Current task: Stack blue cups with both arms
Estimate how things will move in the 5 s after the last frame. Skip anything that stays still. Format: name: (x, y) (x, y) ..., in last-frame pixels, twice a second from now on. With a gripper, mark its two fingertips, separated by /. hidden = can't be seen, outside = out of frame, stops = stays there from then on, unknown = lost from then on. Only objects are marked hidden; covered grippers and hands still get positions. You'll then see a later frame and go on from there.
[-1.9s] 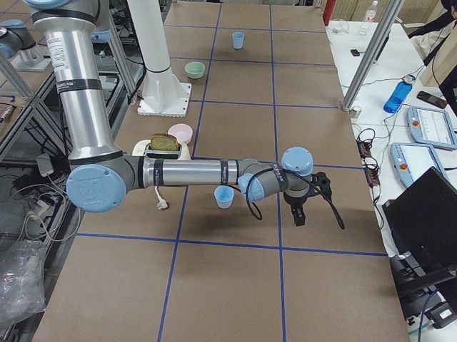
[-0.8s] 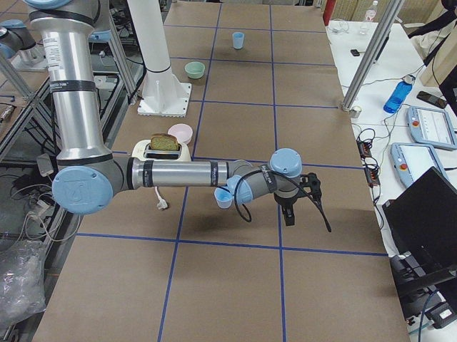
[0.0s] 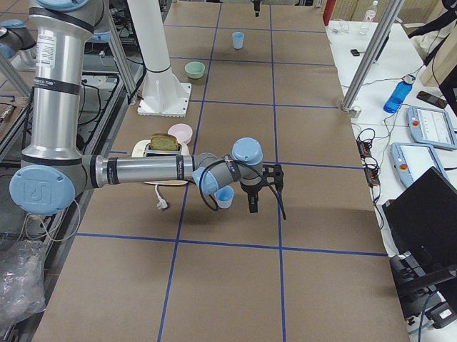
light blue cup: (238, 41) (238, 41) (238, 41) (238, 41) (238, 41) (238, 41) (238, 41) (239, 42) (242, 43) (248, 45) (251, 49)
left gripper: (253, 212)/(253, 209) (249, 214)/(249, 211) (243, 217)/(243, 213) (237, 221)/(237, 217) (236, 221)/(236, 217) (236, 221)/(236, 217) (235, 220)/(235, 216) (235, 219)/(235, 215) (232, 219)/(232, 214) (227, 219)/(227, 213) (223, 218)/(223, 212)
right gripper: (257, 17)/(257, 15) (251, 21)/(251, 19) (246, 26)/(246, 24) (241, 32)/(241, 30) (240, 34)/(240, 32) (239, 37)/(239, 34) (239, 38)/(239, 35) (240, 39)/(240, 36) (243, 40)/(243, 37) (249, 41)/(249, 39) (251, 45)/(252, 43)

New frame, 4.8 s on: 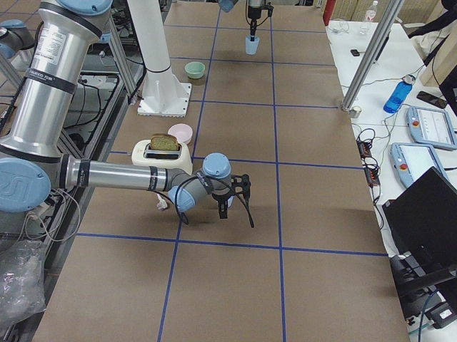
light blue cup: (224, 197) (224, 197) (224, 197) (229, 193) (247, 180) (265, 166) (276, 152) (275, 134) (271, 115) (266, 95) (257, 86)
light blue cup: (252, 46) (250, 54) (248, 62) (245, 71) (242, 82) (239, 93) (237, 96) stops
left gripper: (224, 219)/(224, 213) (223, 217)/(223, 211) (222, 215)/(222, 208) (226, 209)/(227, 203) (246, 193)/(246, 187) (265, 177)/(265, 171) (276, 162)/(276, 156) (275, 142)/(275, 137) (269, 121)/(270, 116) (263, 99)/(264, 95) (254, 90)/(256, 86)
right gripper: (252, 41)/(253, 39) (250, 50)/(251, 48) (248, 58)/(249, 56) (246, 68)/(246, 65) (242, 78)/(243, 75) (239, 89)/(239, 86) (238, 92)/(238, 89) (244, 80)/(244, 77) (254, 62)/(254, 60) (263, 45)/(263, 42) (270, 24)/(270, 22)

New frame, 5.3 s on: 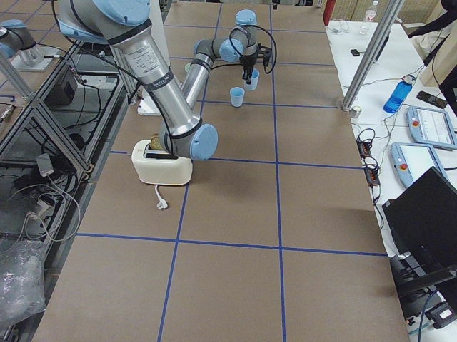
light blue cup: (251, 80) (247, 81) (243, 82) (240, 83) (238, 86) (238, 91) (237, 95) stops
left gripper: (248, 83)/(249, 80) (244, 84)/(245, 81) (239, 85)/(241, 82) (236, 87)/(238, 83) (236, 88)/(237, 85) (237, 89)/(238, 86) (243, 93)/(244, 90) (266, 111)/(268, 108) (289, 131)/(290, 127) (297, 181)/(302, 179) (301, 214)/(307, 213)

